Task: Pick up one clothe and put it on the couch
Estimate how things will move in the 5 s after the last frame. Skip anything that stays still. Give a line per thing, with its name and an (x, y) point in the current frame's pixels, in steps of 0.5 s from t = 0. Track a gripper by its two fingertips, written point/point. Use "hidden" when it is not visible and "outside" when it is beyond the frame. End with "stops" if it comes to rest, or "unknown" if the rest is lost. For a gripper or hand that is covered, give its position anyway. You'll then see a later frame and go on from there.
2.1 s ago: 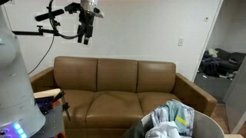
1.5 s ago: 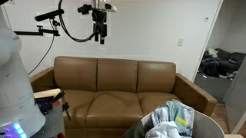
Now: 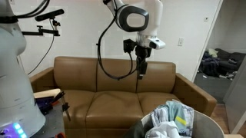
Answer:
white cloth: (165, 133) (165, 133) (165, 133) (165, 133) (165, 134) (162, 136) hidden (164, 136) (169, 136) (168, 136) (165, 136)
gripper: (140, 79)/(138, 71) (141, 83)/(139, 75) (150, 107)/(148, 96) (165, 123)/(161, 110) (166, 133)/(162, 119) outside outside outside (177, 131)/(177, 130) (172, 132)/(171, 129) outside

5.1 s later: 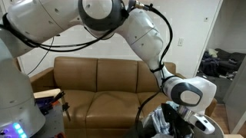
white cloth: (165, 136) hidden hidden (177, 132) (182, 125) (188, 117) (198, 102) (191, 75) (169, 62) (161, 61) (142, 61)
gripper: outside outside outside (179, 134)/(179, 133) (188, 119)/(187, 118) (201, 98)/(200, 97) (201, 74)/(200, 73) (186, 52)/(185, 51) (172, 44)/(171, 44) (157, 44)/(156, 44) (150, 45)/(150, 45)

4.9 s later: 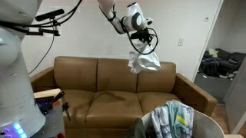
white cloth: (143, 59) (140, 66) (136, 73) (130, 82) (121, 94) (119, 101) stops
gripper: (150, 45)/(149, 45) (137, 54)/(136, 54) (131, 61)/(131, 61) (123, 72)/(123, 71) (123, 84)/(122, 84) (123, 91)/(122, 91) (124, 95)/(123, 95) (124, 96)/(123, 96) (125, 90)/(121, 88) (130, 76)/(123, 74) (137, 68)/(129, 66)

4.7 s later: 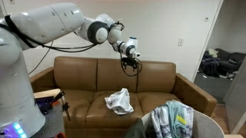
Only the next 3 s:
gripper: (133, 71)/(126, 69) (139, 68)/(131, 65) (142, 68)/(133, 64) (148, 62)/(139, 60) (156, 56)/(145, 55) (152, 61)/(142, 59) (152, 67)/(142, 64)

